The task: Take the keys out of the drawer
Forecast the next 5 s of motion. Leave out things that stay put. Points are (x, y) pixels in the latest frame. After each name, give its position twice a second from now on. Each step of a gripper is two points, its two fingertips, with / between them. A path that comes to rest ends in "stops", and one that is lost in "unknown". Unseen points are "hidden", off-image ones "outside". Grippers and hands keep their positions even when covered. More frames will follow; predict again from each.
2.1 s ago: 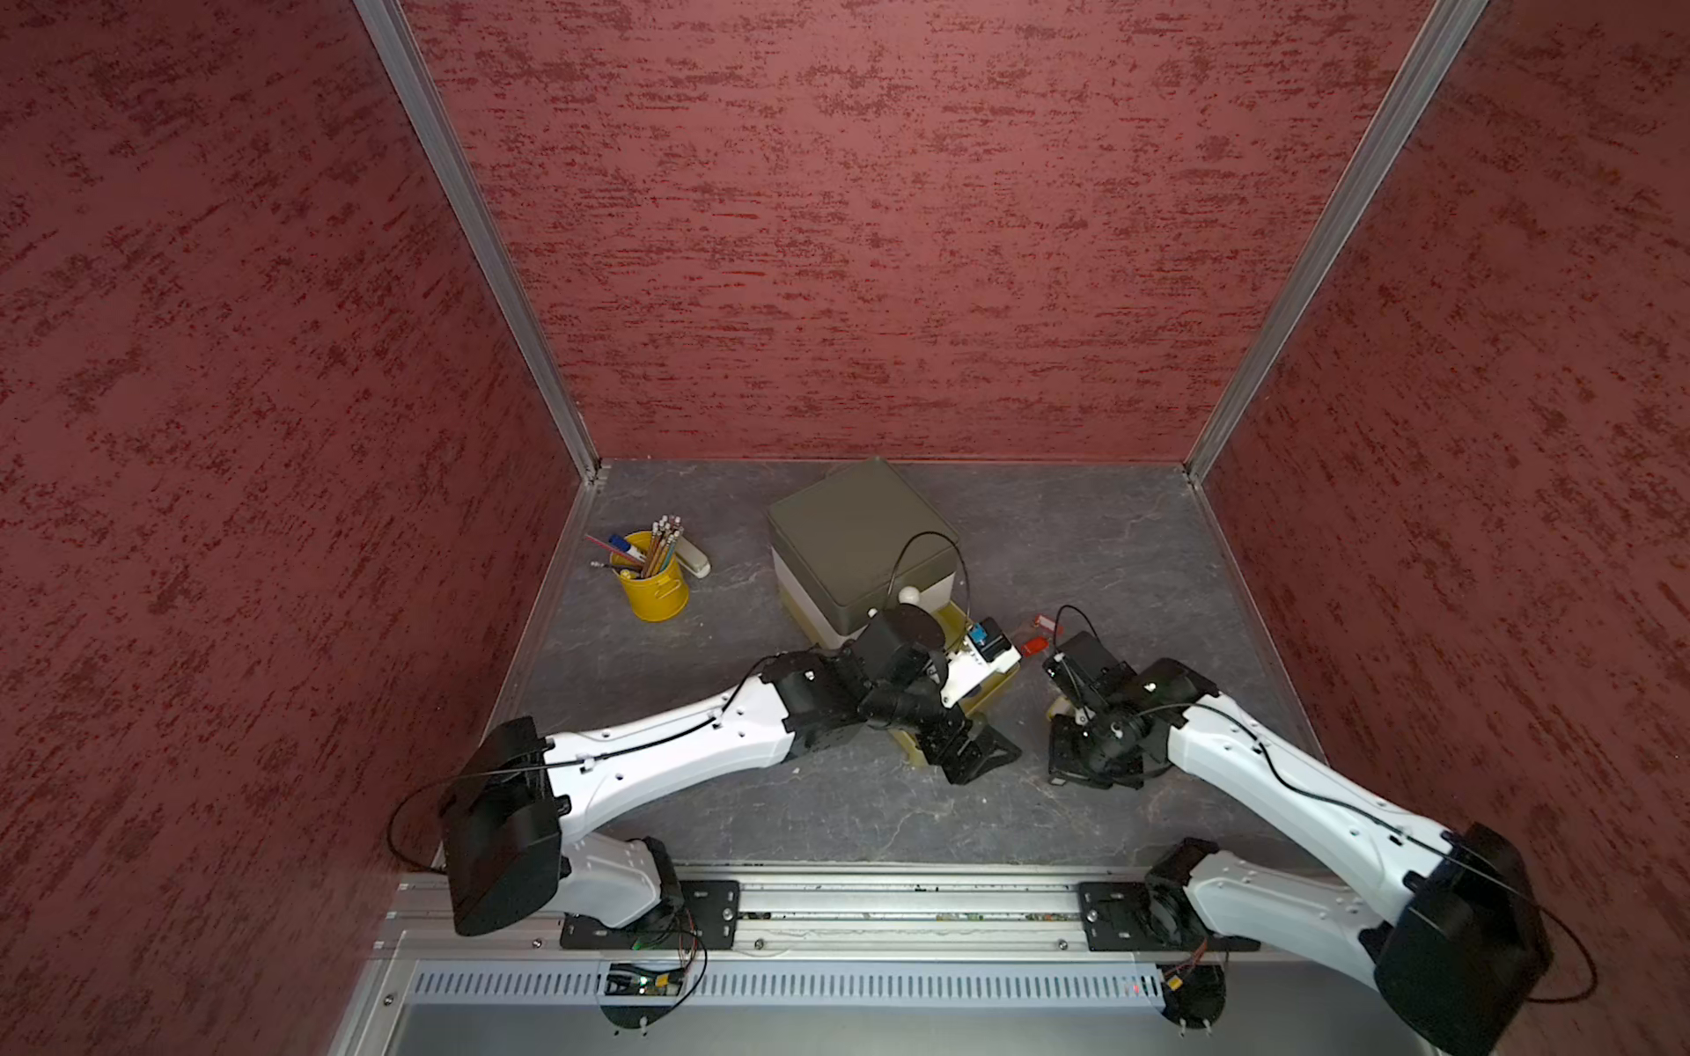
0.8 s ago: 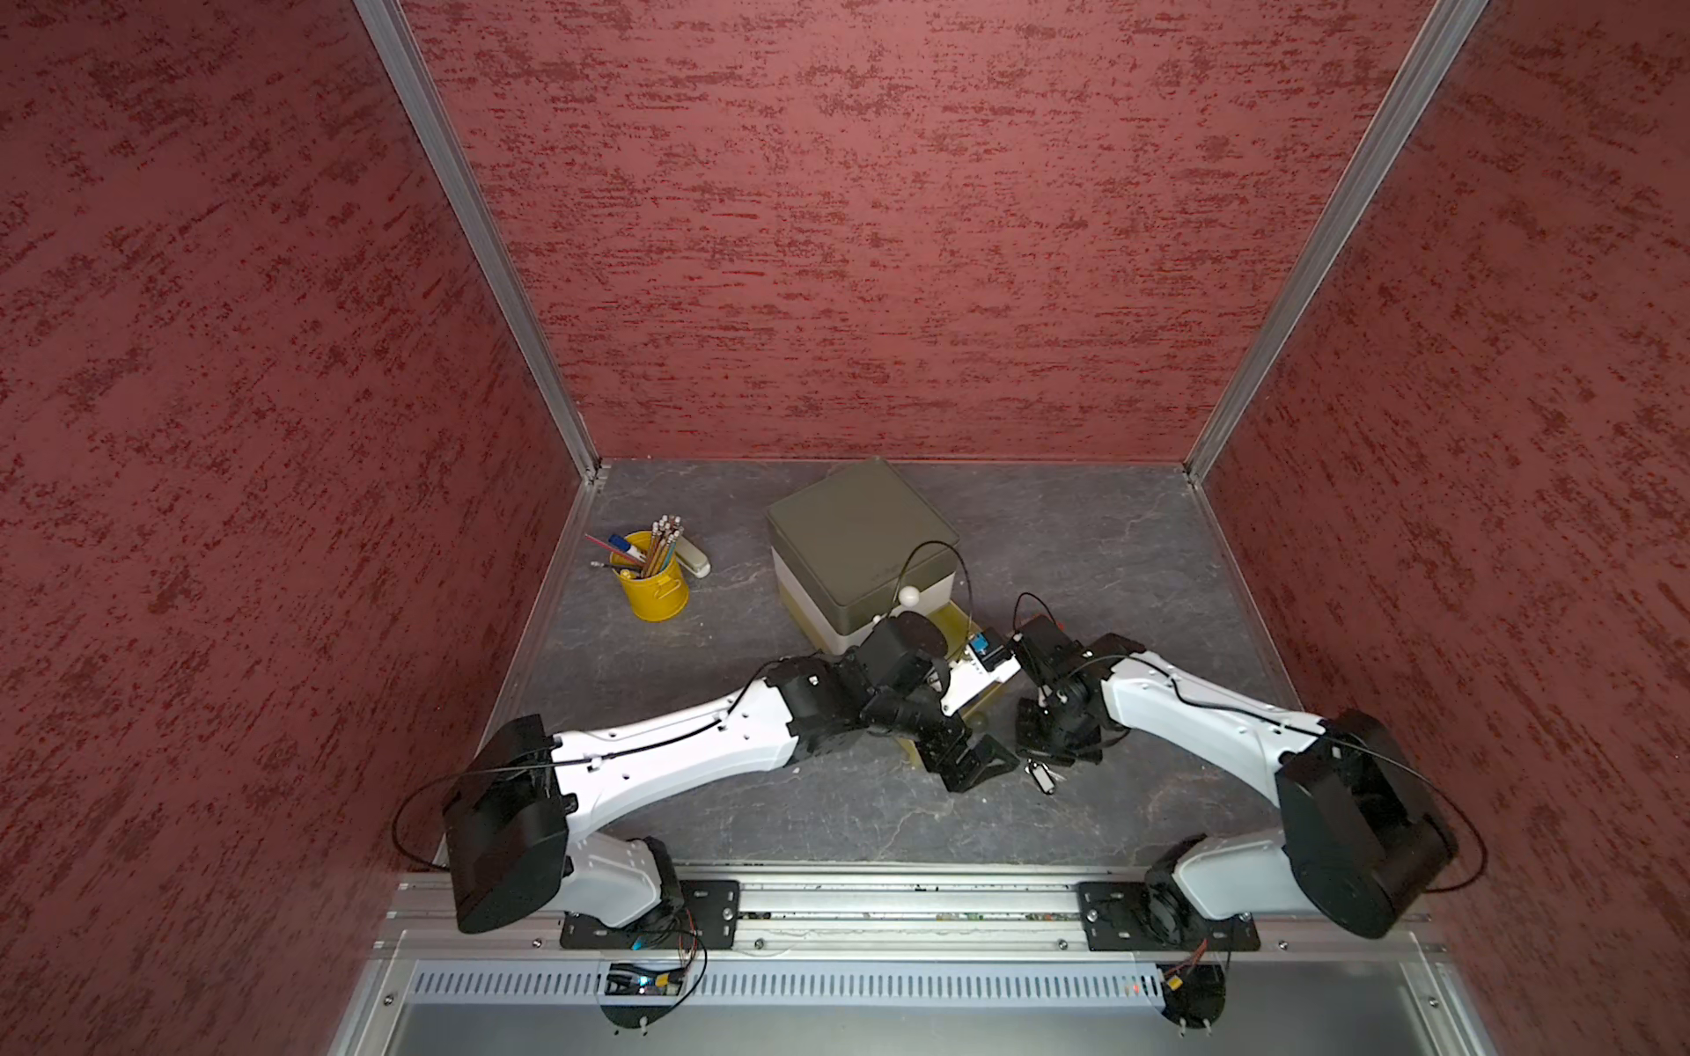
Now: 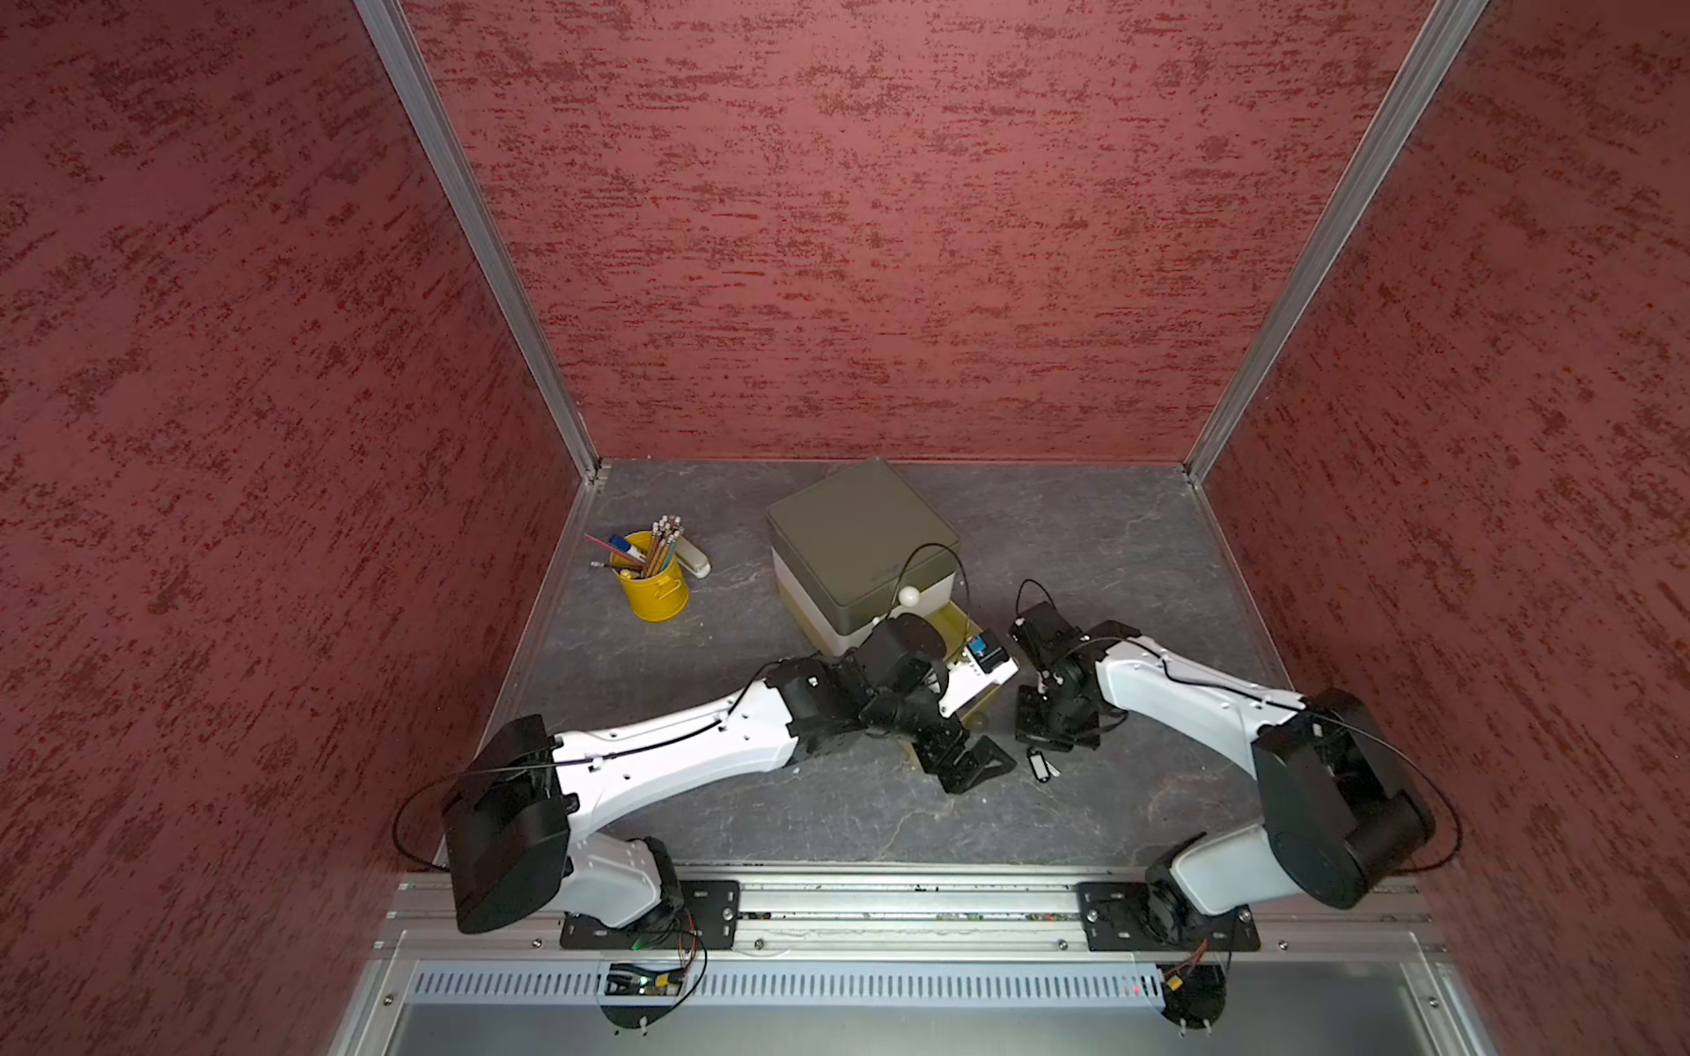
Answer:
robot's left gripper: (976, 704)/(1012, 767) (976, 704)/(1012, 767) (972, 696)/(1011, 759) (890, 581)/(947, 614) (844, 579)/(902, 589) (844, 591)/(901, 602) stops
robot's right gripper: (1038, 745)/(1038, 745) (1033, 739)/(1048, 742) (1040, 718)/(1058, 722) (1006, 660)/(1027, 667) (947, 658)/(970, 665) (920, 677)/(943, 683) (918, 686)/(940, 691) (917, 692)/(936, 697) (917, 690)/(933, 694) stops

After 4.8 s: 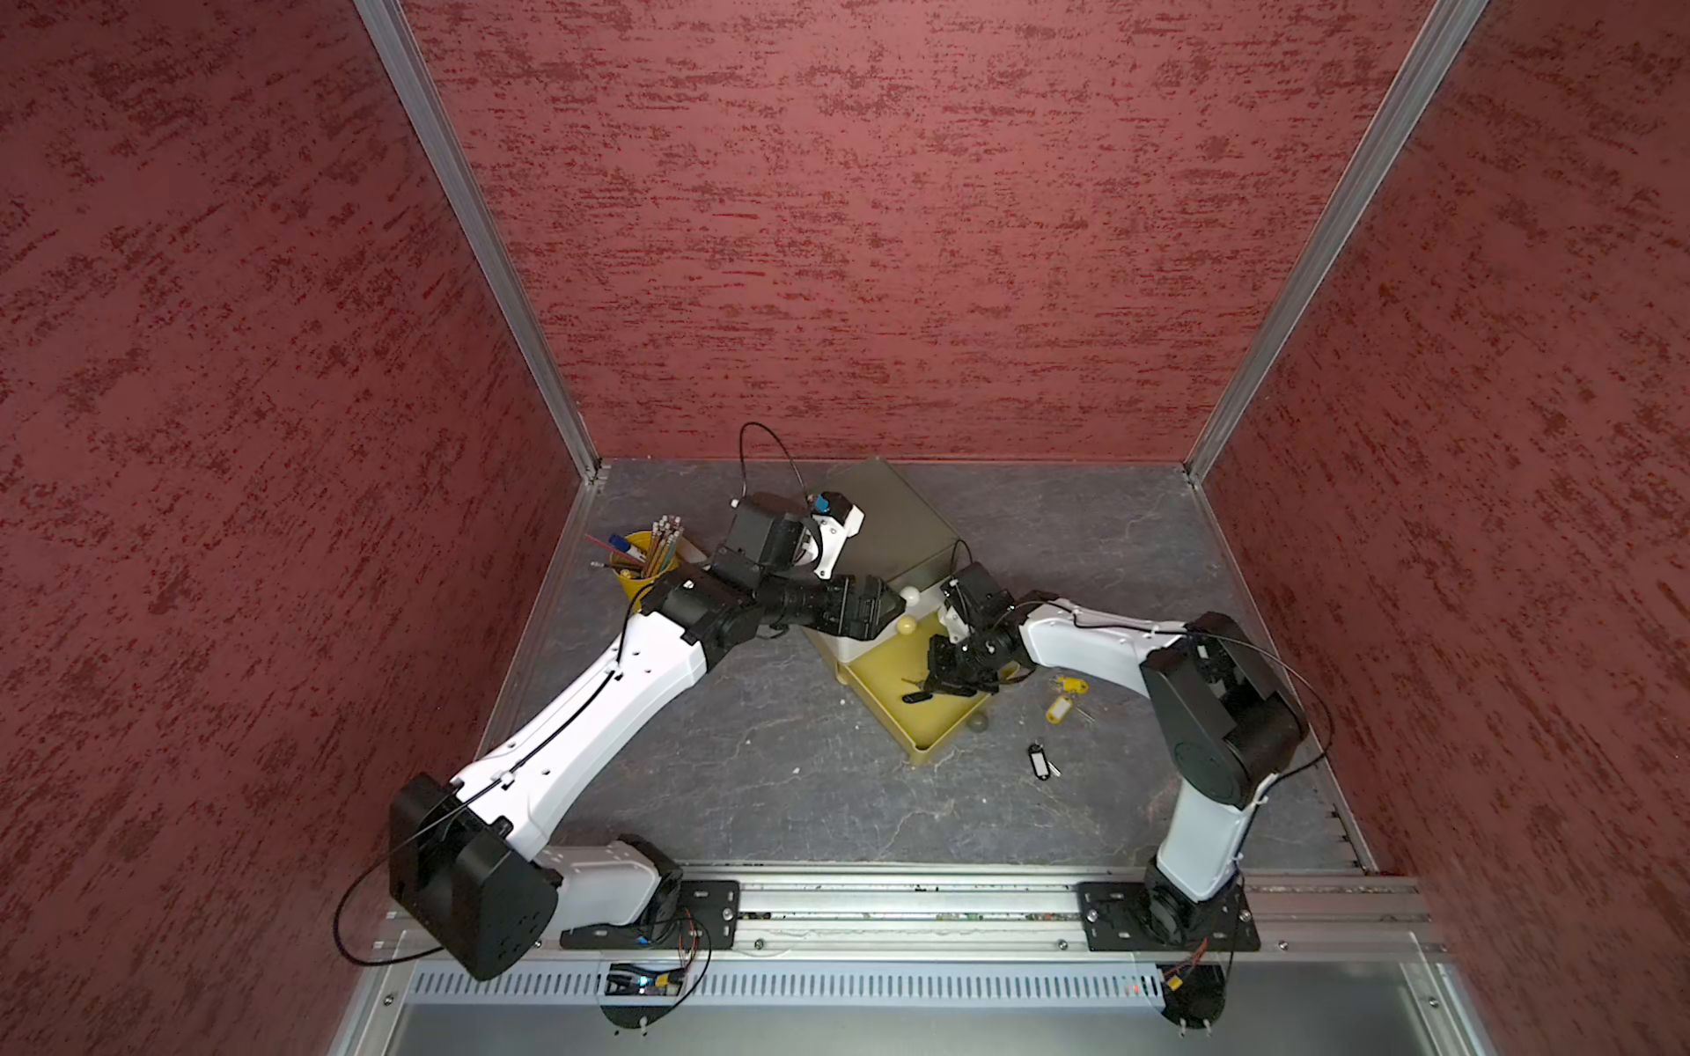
key with black tag: (919, 694) (929, 683) (945, 672) (972, 675) (996, 693) (1011, 724) (1015, 752) (1009, 765) (999, 768) stops
robot's left gripper: (847, 592)/(903, 606) (850, 591)/(905, 605) (850, 589)/(904, 603) (865, 597)/(919, 620) (896, 620)/(947, 654) (919, 652)/(969, 692) (930, 673)/(978, 717) stops
robot's right gripper: (927, 688)/(931, 689) (934, 673)/(935, 673) (953, 656)/(954, 656) (982, 656)/(983, 656) (1005, 673)/(1006, 673) (1022, 709)/(1023, 710) (1026, 739)/(1026, 739) (1016, 755)/(1017, 755) (1006, 758)/(1006, 758) stops

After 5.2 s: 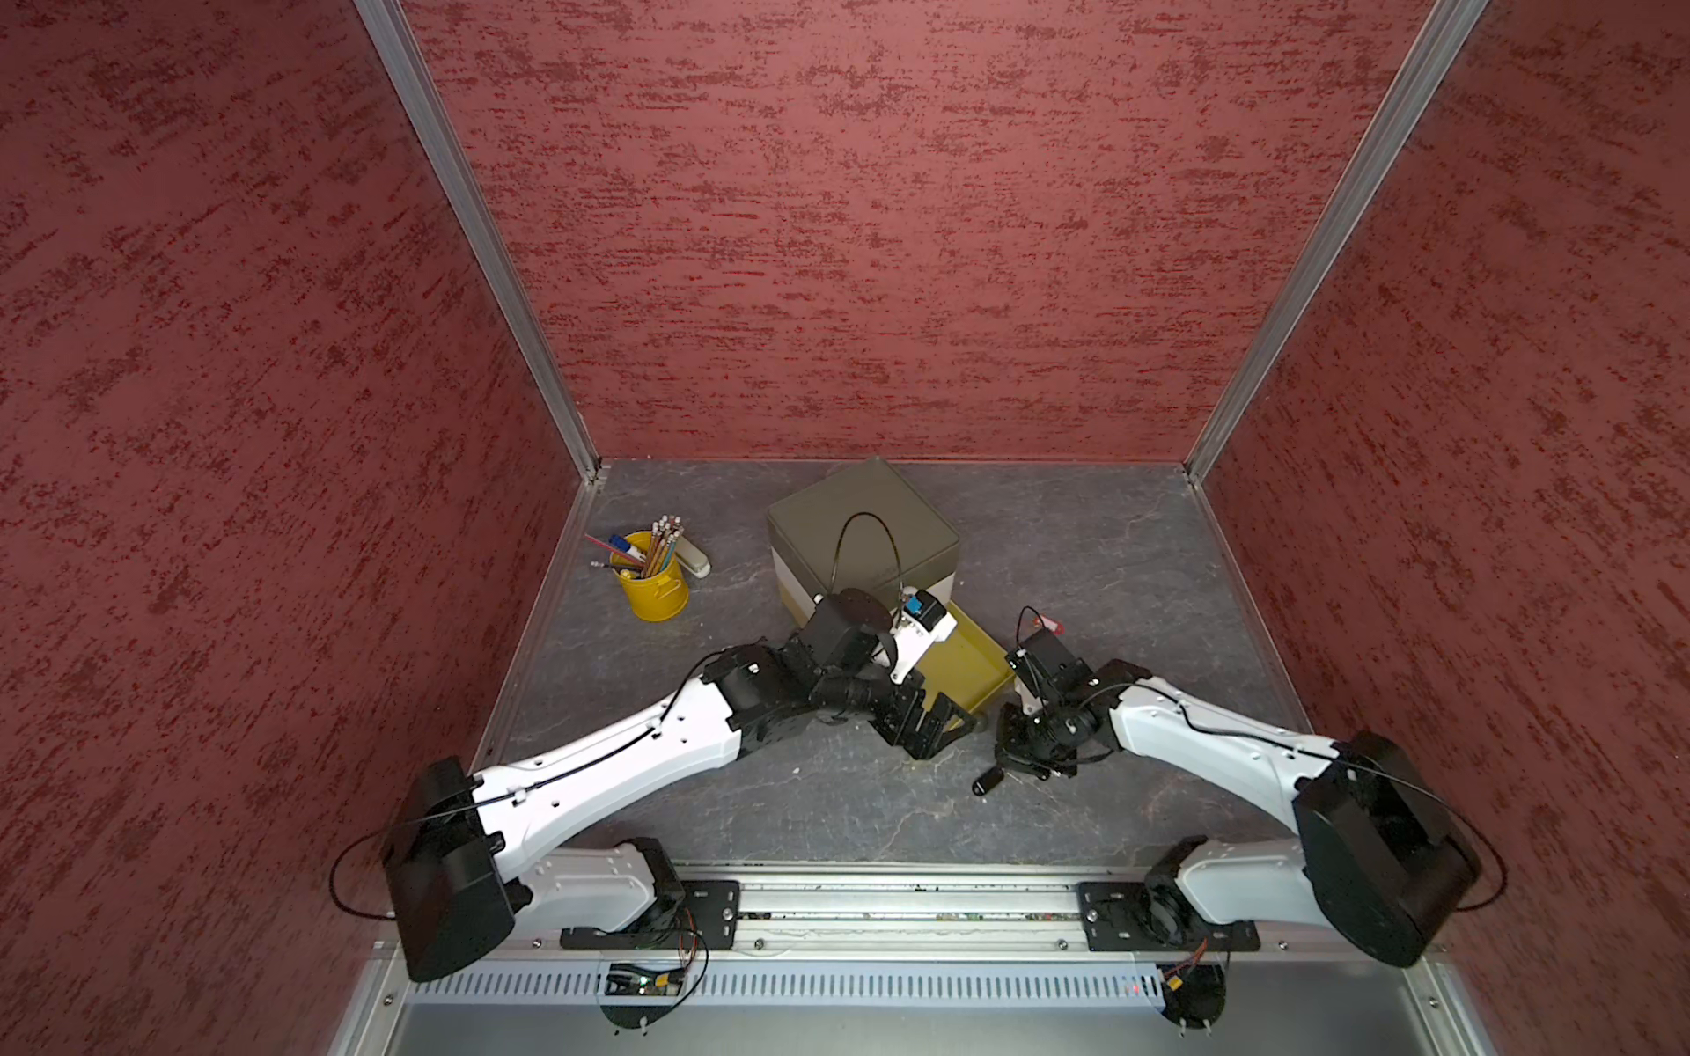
robot's left gripper: (925, 682)/(973, 726) (924, 682)/(973, 726) (924, 682)/(973, 726) (924, 681)/(973, 726) (916, 636)/(967, 678) (879, 581)/(934, 610) (876, 575)/(929, 596) stops
robot's right gripper: (999, 765)/(1000, 765) (996, 765)/(998, 766) (991, 763)/(1003, 768) (988, 759)/(1012, 767) (997, 743)/(1022, 752) (975, 722)/(996, 736) (974, 731)/(988, 751) (972, 720)/(984, 741) (971, 716)/(981, 732) (964, 714)/(971, 727) (953, 706)/(960, 719)

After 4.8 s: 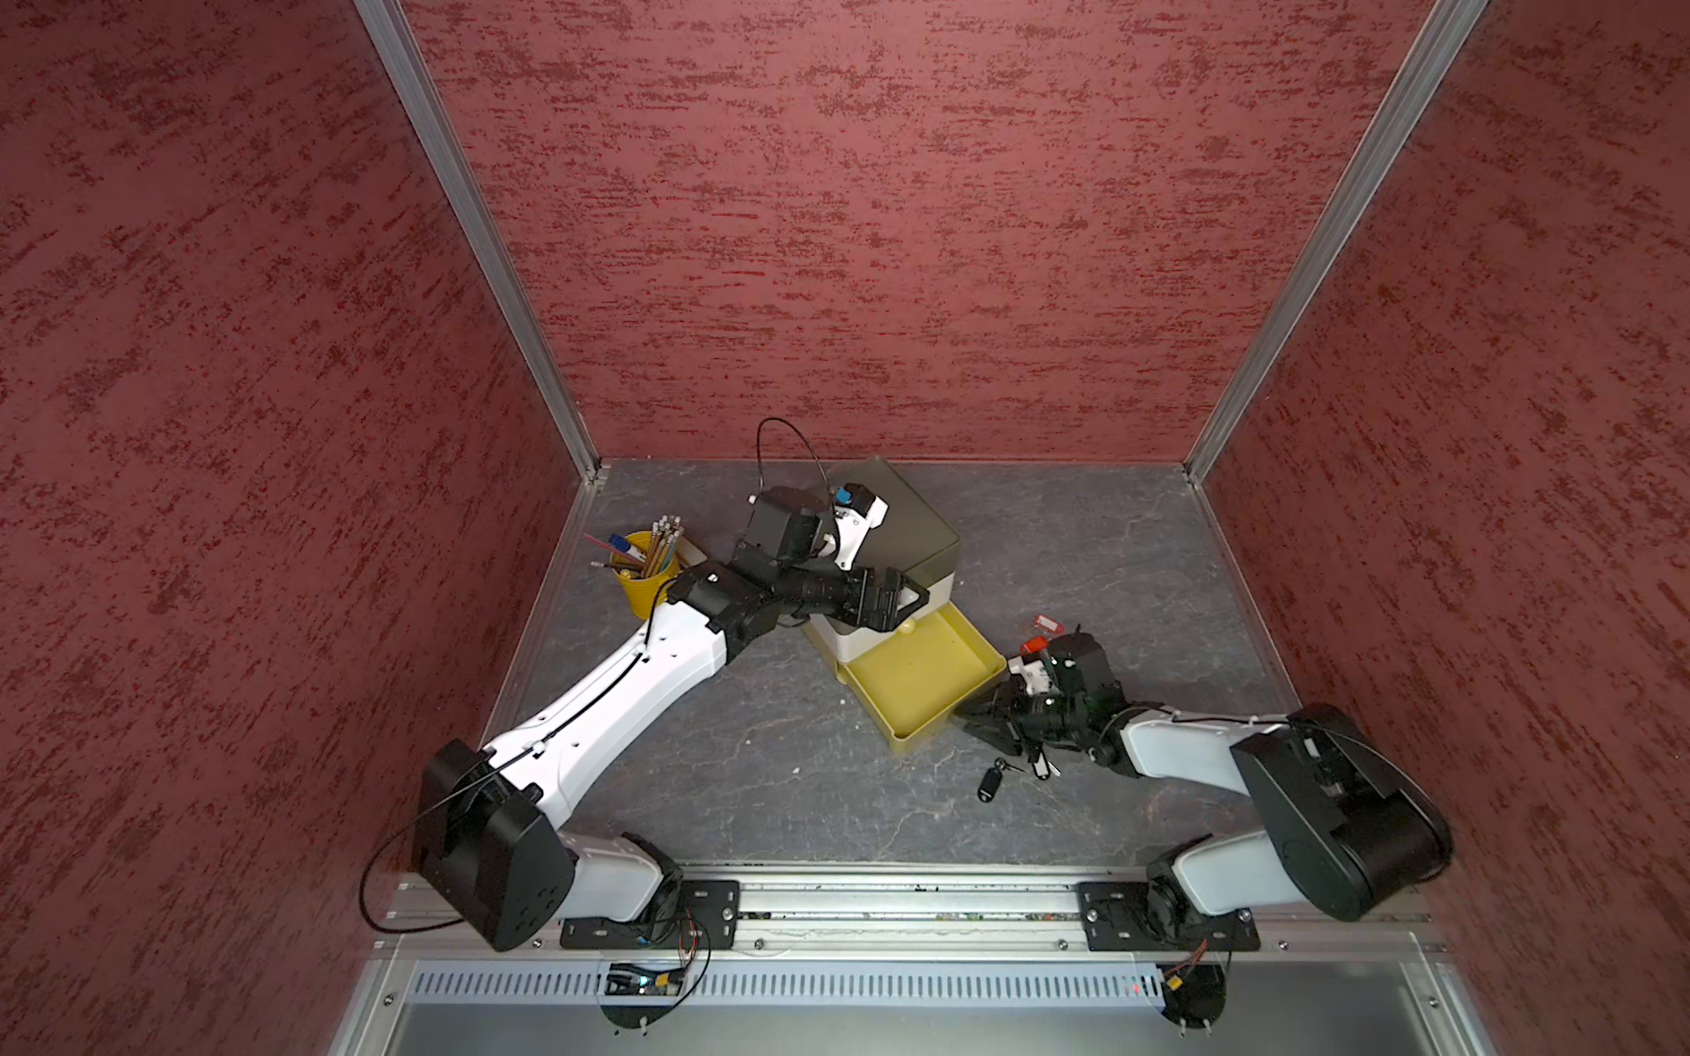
yellow drawer: (914, 668) (903, 657) (898, 649) (890, 640) (884, 634) (878, 629) (874, 625) (871, 621) (867, 616) stops
robot's right gripper: (958, 711)/(965, 725) (949, 693)/(956, 707) (944, 684)/(952, 697) (936, 674)/(944, 687) (932, 667)/(939, 681) (927, 659)/(933, 673) (943, 652)/(951, 669) (941, 640)/(947, 658) (936, 631)/(942, 648) (929, 625)/(935, 643) (920, 622)/(925, 640)

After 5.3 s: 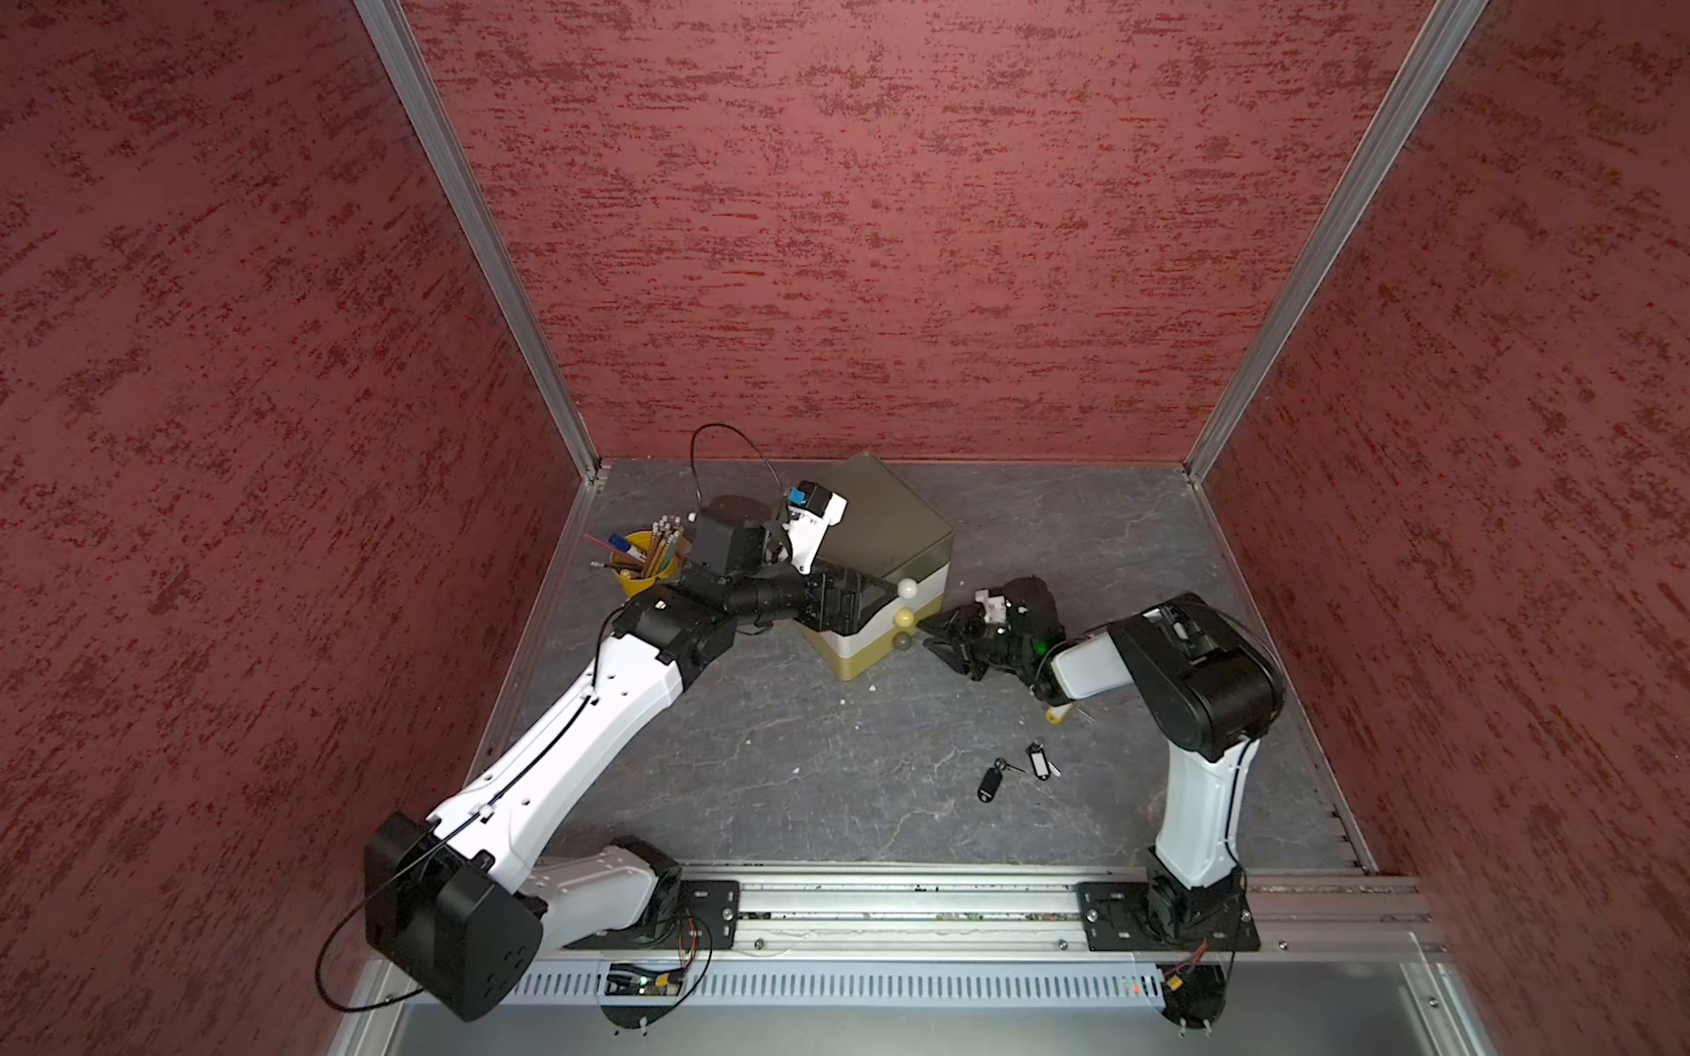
robot's left gripper: (845, 571)/(894, 591) (838, 571)/(889, 590) (832, 574)/(884, 591) (815, 583)/(871, 595) (779, 612)/(838, 623) (726, 608)/(794, 606) (650, 631)/(720, 621) (630, 628)/(695, 613) (638, 616)/(700, 603) (646, 600)/(706, 589) (654, 591)/(714, 582)
robot's right gripper: (920, 622)/(926, 640) (923, 629)/(930, 647) (934, 628)/(947, 644) (968, 627)/(989, 637) (1001, 566)/(1027, 573) (1031, 540)/(1073, 543) (1059, 552)/(1114, 555) (1081, 566)/(1142, 571) (1075, 584)/(1134, 585) (1072, 601)/(1131, 602) (1075, 584)/(1134, 585)

